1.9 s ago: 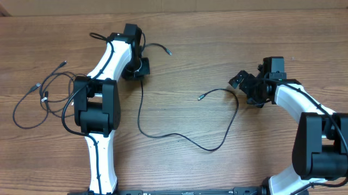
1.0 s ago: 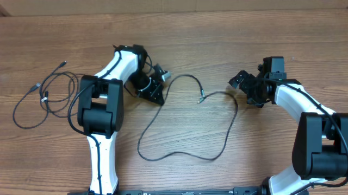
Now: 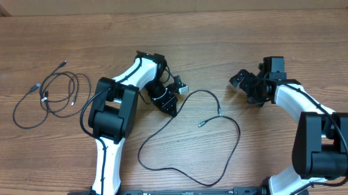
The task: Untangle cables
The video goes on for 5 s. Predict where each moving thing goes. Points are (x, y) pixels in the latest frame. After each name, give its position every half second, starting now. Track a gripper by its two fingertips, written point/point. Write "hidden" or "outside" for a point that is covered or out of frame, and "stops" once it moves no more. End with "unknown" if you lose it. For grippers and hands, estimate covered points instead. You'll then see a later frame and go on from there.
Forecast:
long black USB cable: (193, 139) (194, 138) (194, 138) (194, 138) (187, 131) (181, 123) (181, 124) (181, 125) (181, 125) (182, 123) (184, 122)
robot's left gripper: (176, 115)/(176, 115) (178, 111)/(178, 111) (177, 111)/(178, 112) (177, 111)/(179, 112) (177, 109)/(179, 110) (177, 109)/(179, 111) (174, 104)/(180, 109) (173, 100)/(183, 107) (177, 93)/(187, 104) (185, 87)/(194, 100) (192, 91)/(193, 93)
robot's right gripper: (232, 81)/(249, 94) (222, 89)/(227, 96) (232, 123)/(244, 132) (235, 137)/(241, 140) (209, 116)/(209, 116) (202, 100)/(202, 100) (198, 101)/(201, 102) (206, 92)/(220, 103) (228, 93)/(244, 108) (231, 92)/(247, 107) (231, 92)/(247, 107)

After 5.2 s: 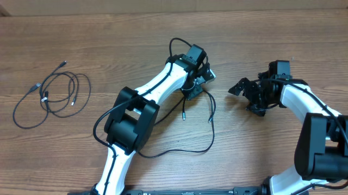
long black USB cable: (185, 121) (185, 123) (185, 123) (185, 123) (184, 124) (184, 123) (185, 116) (180, 119) (176, 121) stops
robot's left gripper: (193, 92)/(193, 92) (192, 94)/(192, 94) (189, 91)/(189, 92) (180, 95)/(185, 99) (181, 98)/(183, 99) (184, 94)/(184, 94) (176, 89)/(176, 89) (157, 109)/(158, 109) (135, 113)/(141, 114) (143, 100)/(157, 103) (164, 89)/(176, 97)

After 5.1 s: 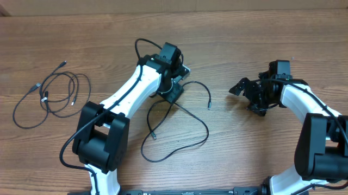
robot's left gripper: (166, 90)/(177, 98) (170, 99)/(175, 105) (170, 104)/(173, 107) (170, 108)/(171, 109) (168, 111)/(169, 111) (165, 110)/(165, 110) (158, 119)/(160, 120) (148, 122)/(162, 123) (152, 123)/(163, 126) (155, 123)/(158, 124) (159, 122)/(159, 122)

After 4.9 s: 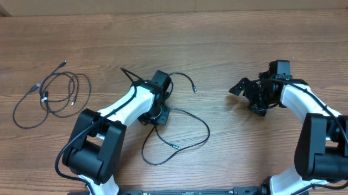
long black USB cable: (172, 121) (165, 101) (159, 81) (144, 65) (96, 63) (63, 63) (64, 71) stops
robot's left gripper: (157, 122)/(157, 122) (161, 113)/(161, 113) (149, 87)/(149, 87) (119, 47)/(119, 47) (52, 56)/(52, 55) (10, 87)/(10, 86) (19, 94)/(25, 86) (55, 90)/(67, 73) (102, 95)/(118, 84) (128, 111)/(144, 104) (139, 110)/(156, 105)

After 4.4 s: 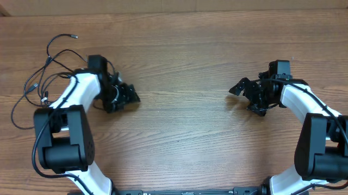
robot's left gripper: (124, 109)/(140, 101) (139, 110)/(155, 105) (141, 110)/(153, 107) (138, 111)/(151, 110) (132, 103)/(158, 102) (132, 103)/(158, 102) (132, 103)/(158, 102) (131, 99)/(157, 98) (115, 92)/(145, 92) (115, 109)/(145, 108) (105, 125)/(135, 124)

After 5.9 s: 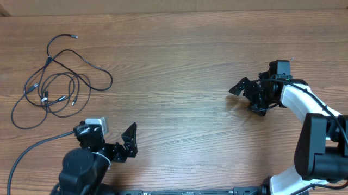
robot's left gripper: (105, 122)/(134, 122) (97, 107)/(126, 115) (107, 107)/(134, 113) (118, 113)/(143, 117) (119, 116)/(144, 119) (119, 116)/(144, 119) (118, 115)/(143, 119) (117, 114)/(144, 120) (117, 114)/(144, 120) (114, 114)/(141, 119) (88, 117)/(116, 113)

